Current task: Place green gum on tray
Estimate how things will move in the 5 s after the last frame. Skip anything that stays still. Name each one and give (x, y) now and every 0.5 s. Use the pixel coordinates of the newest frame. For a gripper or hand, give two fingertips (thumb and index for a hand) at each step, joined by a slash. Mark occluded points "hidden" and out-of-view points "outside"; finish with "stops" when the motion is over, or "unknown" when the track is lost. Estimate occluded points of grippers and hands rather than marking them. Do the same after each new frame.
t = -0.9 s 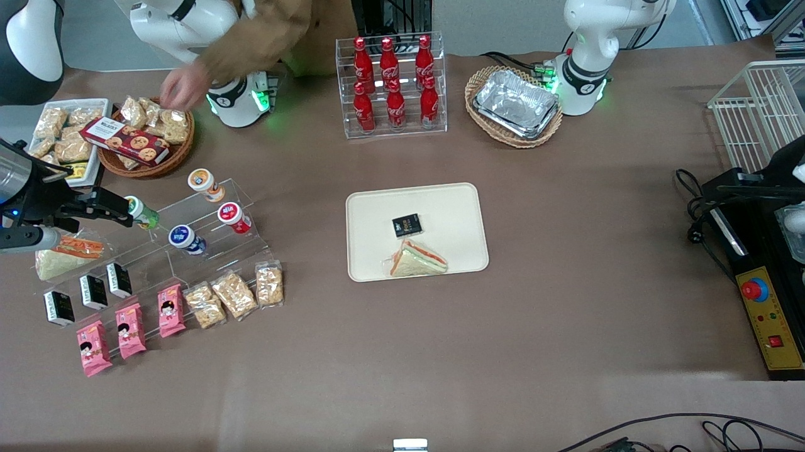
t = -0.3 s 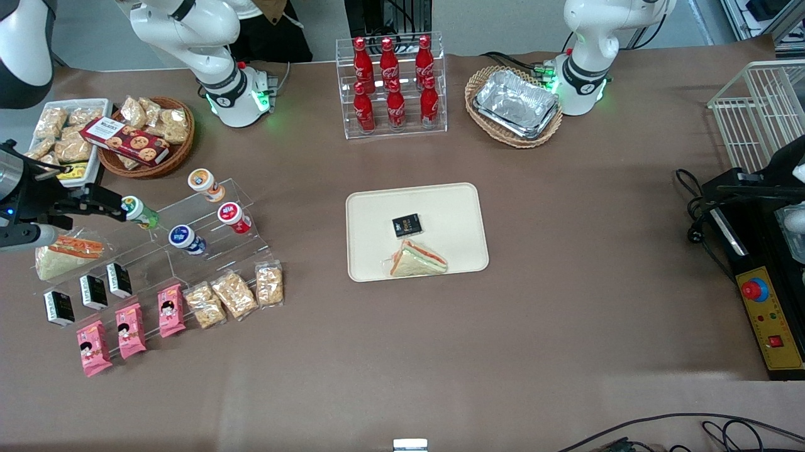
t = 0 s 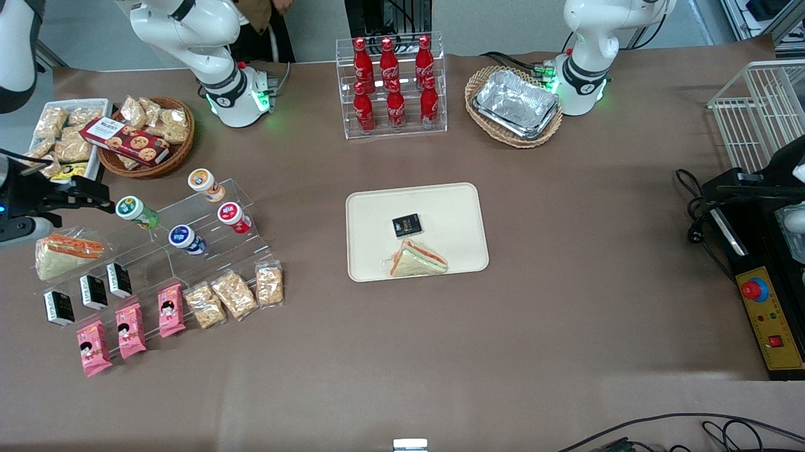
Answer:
green gum bottle: (137, 212) (137, 212) (137, 212) (137, 212) (137, 212) (137, 212) (137, 212) (131, 215) (105, 207) (124, 193) (209, 184)
human hand: (279, 10)/(284, 14) (264, 40)/(271, 44) (249, 42)/(256, 45) outside outside outside outside (240, 39)/(245, 44) (242, 22)/(248, 27) (270, 33)/(278, 39) (291, 21)/(297, 26)
gripper: (64, 221)/(112, 208) (41, 216)/(88, 198) (67, 200)/(109, 182) (92, 214)/(130, 198) (103, 220)/(138, 206) (110, 224)/(145, 210) (121, 224)/(141, 216) (118, 225)/(138, 217) (87, 218)/(110, 209) (97, 200)/(123, 193) (199, 184)/(223, 184)

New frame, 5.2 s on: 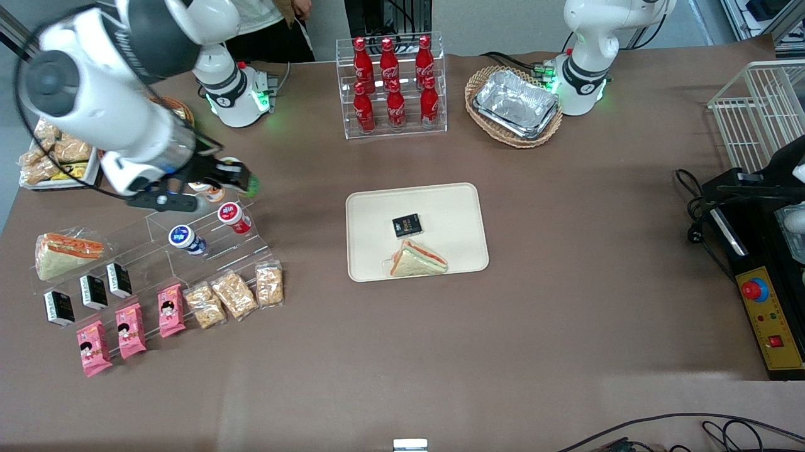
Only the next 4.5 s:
green gum bottle: (240, 181) (320, 195) (359, 199) (361, 211) stops
gripper: (226, 185)/(249, 187) (306, 197)/(326, 203) (346, 198)/(364, 204) (349, 210)/(367, 217) (353, 215)/(370, 221) (347, 215)/(374, 226) (344, 217)/(373, 229) (327, 220)/(358, 230) (307, 199)/(344, 208) (218, 195)/(264, 195)

